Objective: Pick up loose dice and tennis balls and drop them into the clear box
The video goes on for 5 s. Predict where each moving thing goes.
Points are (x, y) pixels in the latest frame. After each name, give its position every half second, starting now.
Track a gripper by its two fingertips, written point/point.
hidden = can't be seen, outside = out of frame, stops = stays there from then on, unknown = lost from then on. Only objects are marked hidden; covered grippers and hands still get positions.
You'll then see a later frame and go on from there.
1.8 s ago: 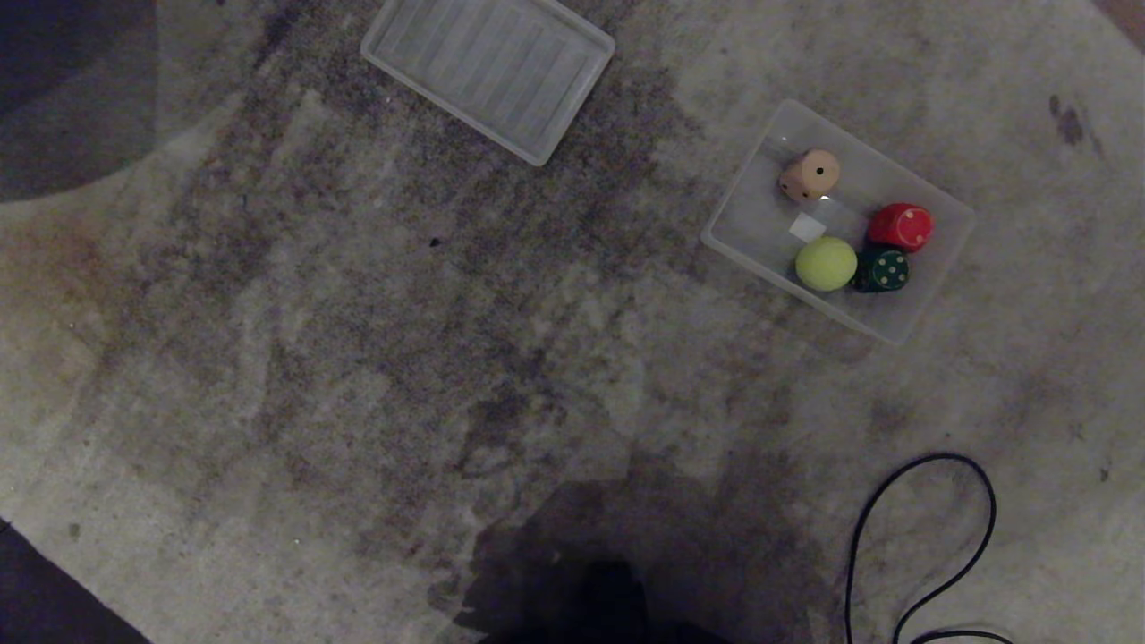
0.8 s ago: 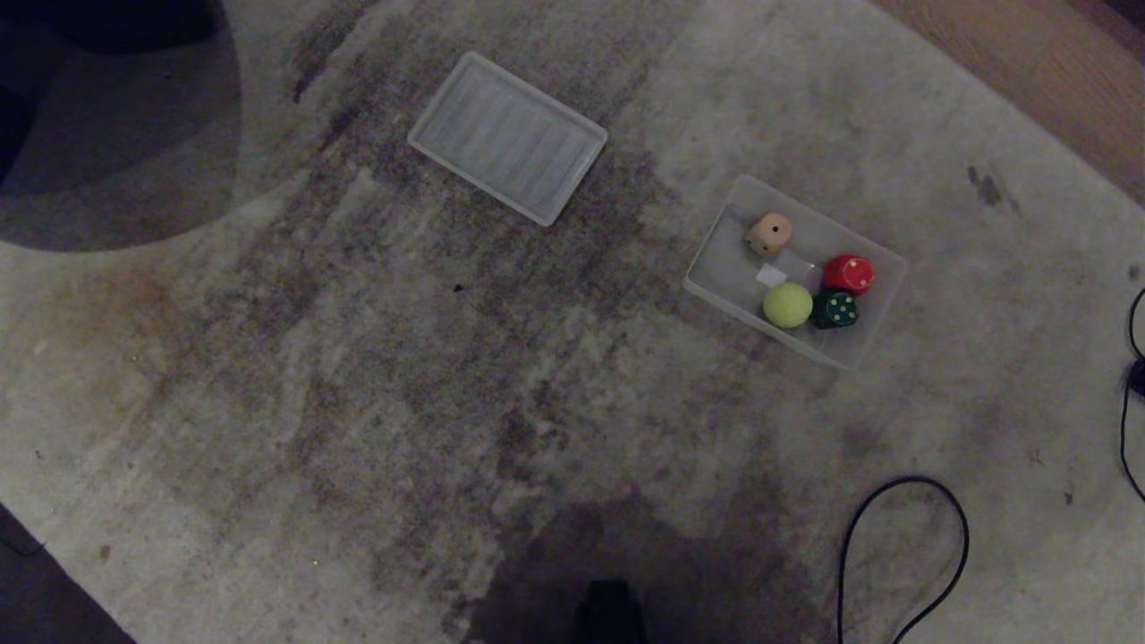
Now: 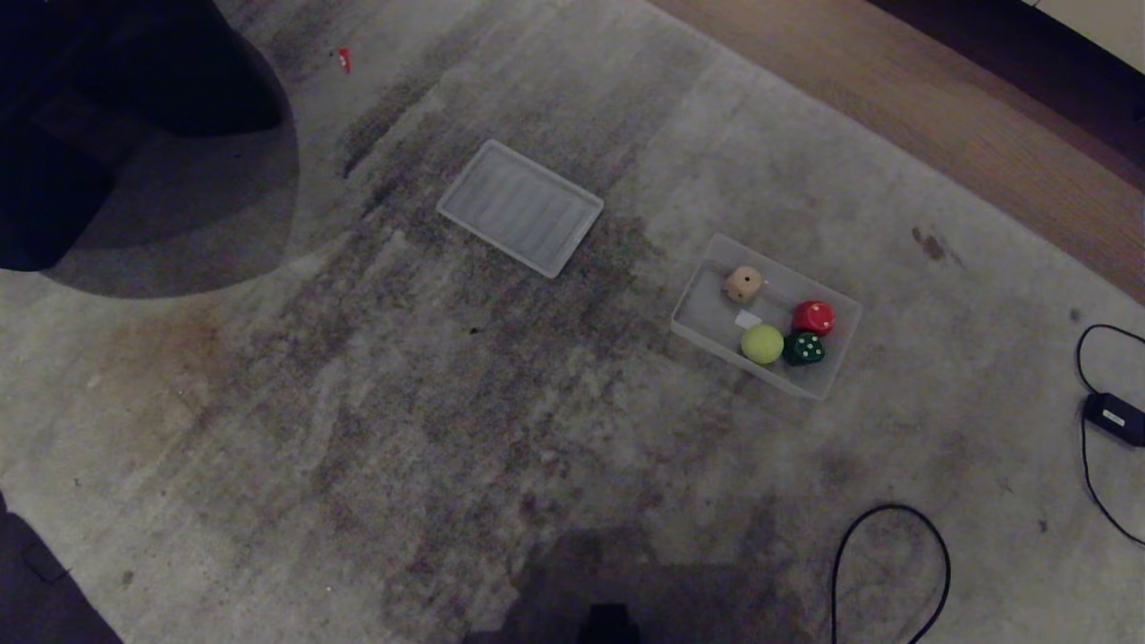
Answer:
yellow-green tennis ball: hidden hidden (153, 52) (202, 104) (247, 155) (279, 198) (304, 236) (330, 268) (426, 257) (522, 246) (608, 237)

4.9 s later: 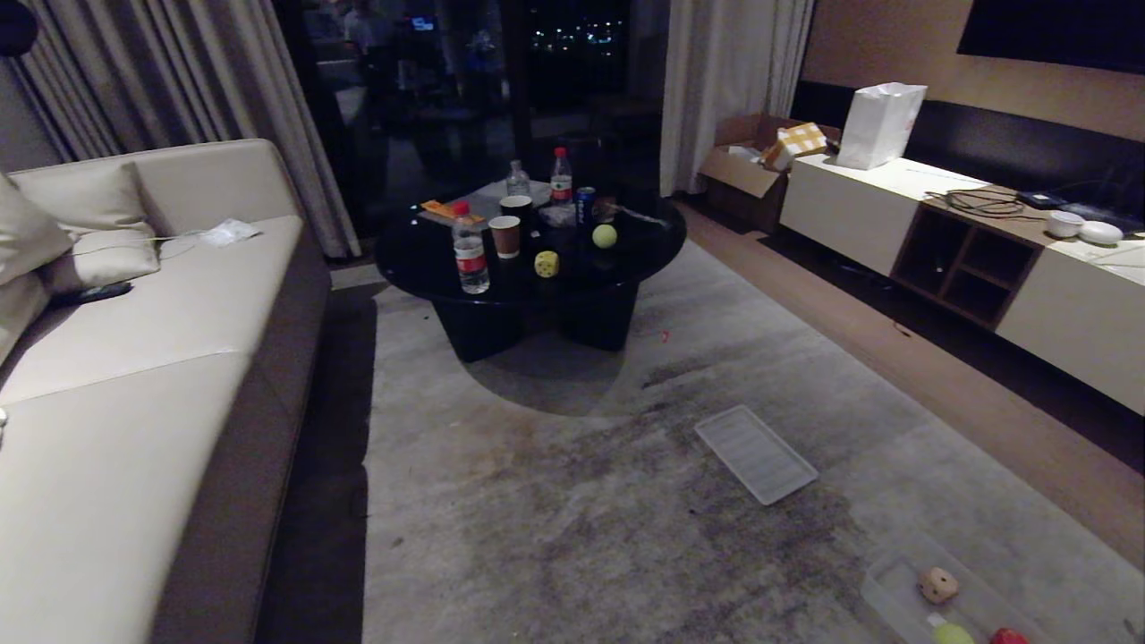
yellow-green tennis ball: (605, 236) (630, 239) (655, 242) (671, 254) (679, 271) (688, 294) (700, 319) (715, 352) (731, 387) (750, 429) (767, 467)

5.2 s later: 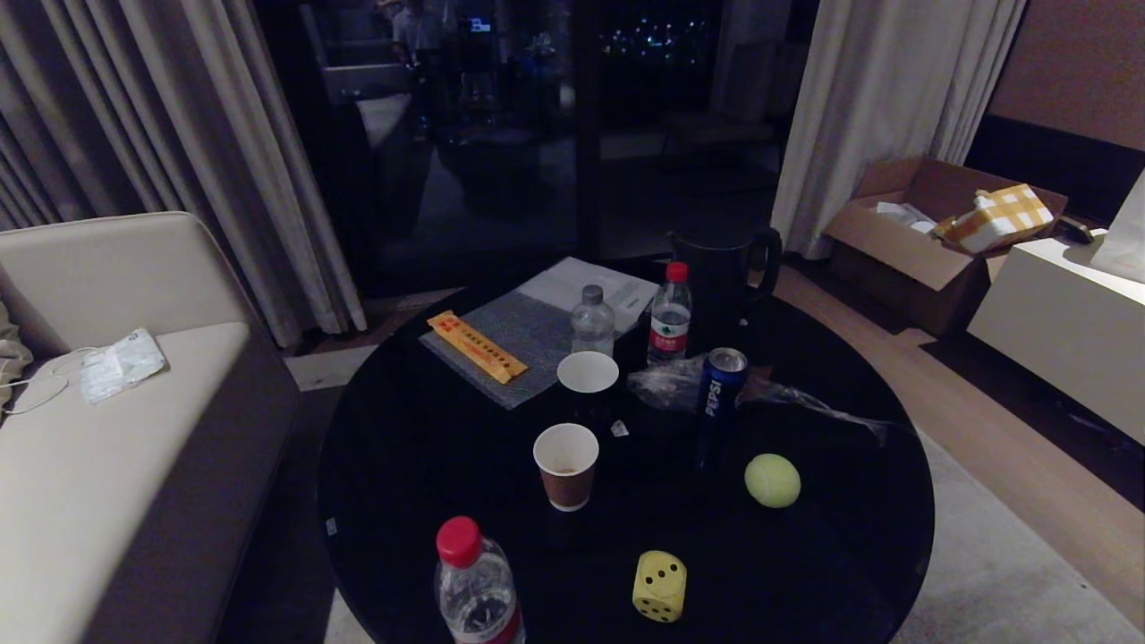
yellow-green tennis ball: (773, 479) (773, 479) (773, 479) (773, 479) (773, 479) (779, 476) (793, 470) (802, 465) stops

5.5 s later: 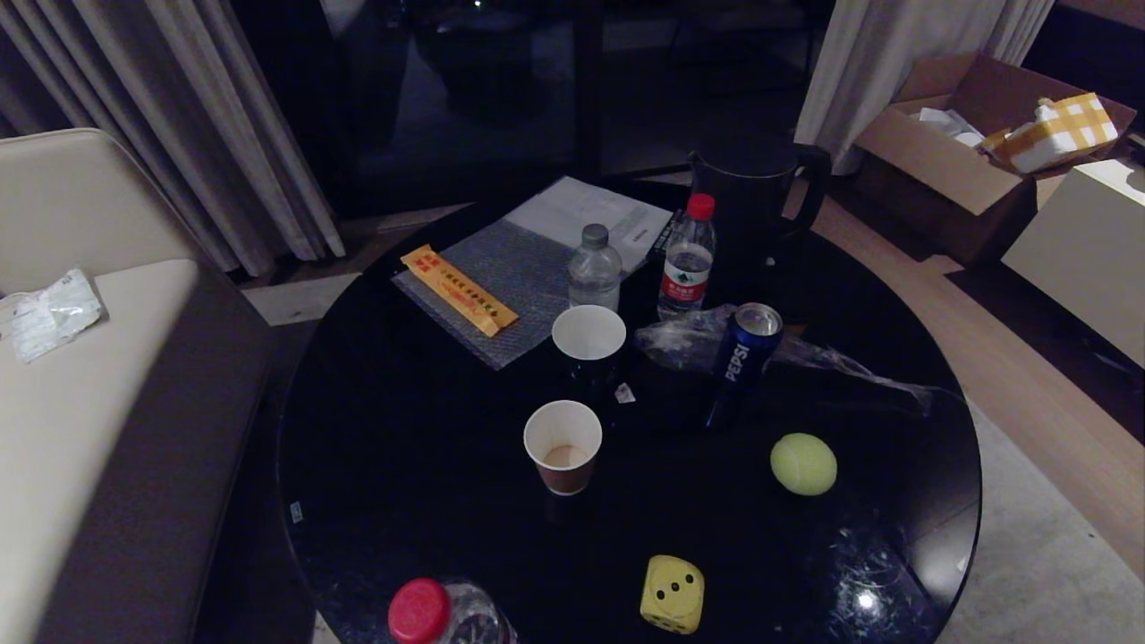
yellow-green tennis ball: (803, 463) (803, 463) (803, 463) (803, 463) (803, 463) (803, 463) (804, 463) (814, 462) (833, 460) hidden hidden
robot's right gripper: outside (1001, 485)/(1003, 485) (870, 460)/(872, 460) (826, 433)/(838, 432) (805, 441)/(858, 433) (781, 459)/(848, 446) (768, 454)/(840, 440) (778, 453)/(824, 445) (795, 449)/(841, 442) (872, 485)/(925, 476) (1051, 613)/(1120, 601)

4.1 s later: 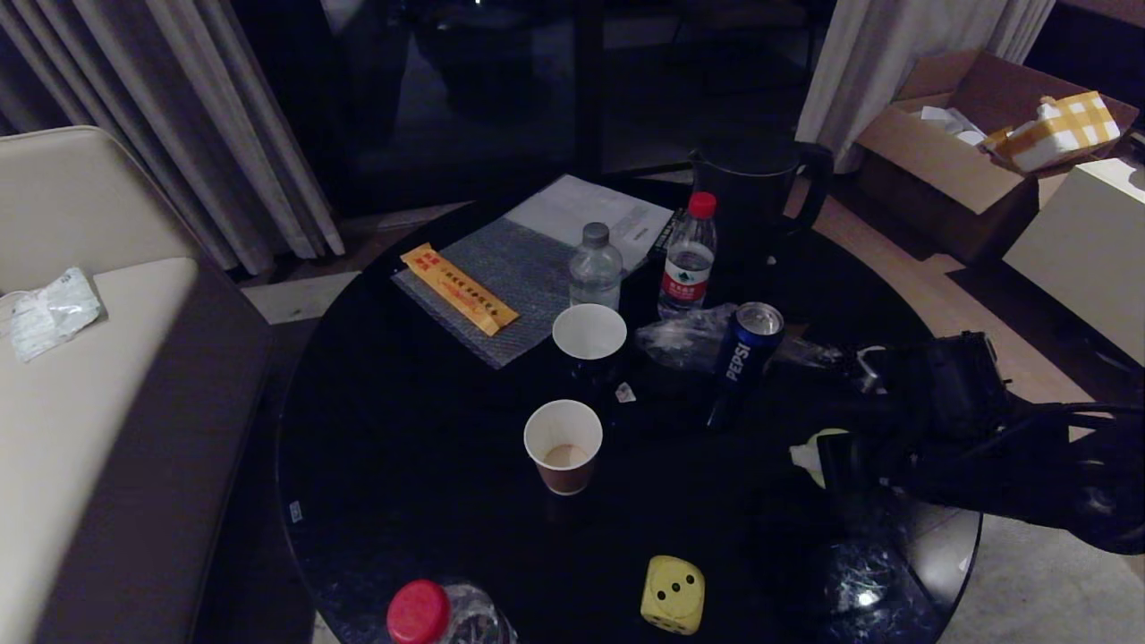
robot's right gripper: (802, 452)/(848, 444) (891, 496)/(946, 486) (1070, 635)/(1140, 624) outside outside stops

